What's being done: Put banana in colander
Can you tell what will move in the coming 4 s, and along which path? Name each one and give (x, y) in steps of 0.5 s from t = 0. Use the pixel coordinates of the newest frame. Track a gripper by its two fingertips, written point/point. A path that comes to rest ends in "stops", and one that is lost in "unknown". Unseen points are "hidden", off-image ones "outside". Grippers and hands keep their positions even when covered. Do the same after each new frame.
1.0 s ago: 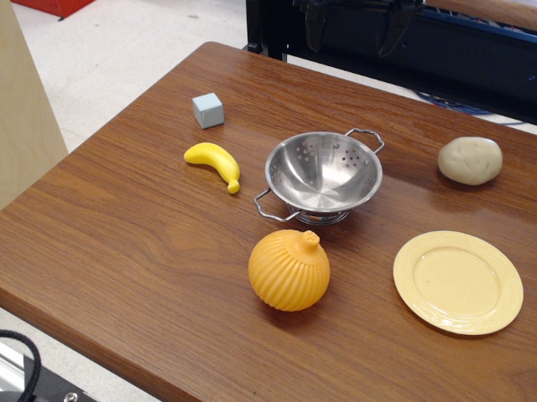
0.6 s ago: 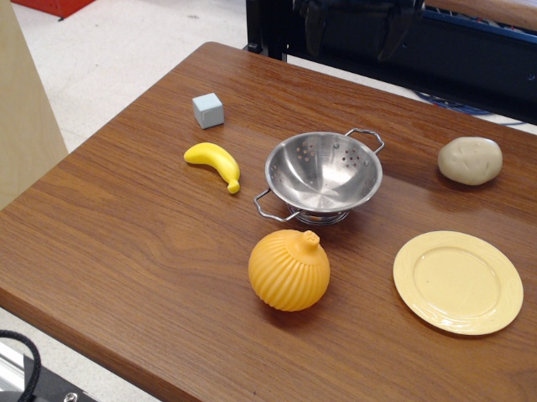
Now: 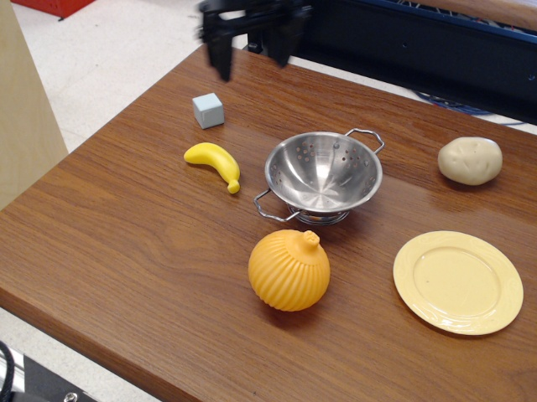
yellow toy banana: (216, 162) (216, 162) (216, 162) (216, 162) (222, 162) (221, 136) (277, 113) (309, 145) (305, 181)
black robot gripper: (225, 80)/(281, 65) (208, 119)/(264, 97) (204, 151)/(253, 127) (204, 177)/(249, 153) (218, 180)/(243, 166) (220, 154)/(245, 140) (275, 131)/(302, 116) (303, 156)/(334, 140) (296, 160)/(351, 135)

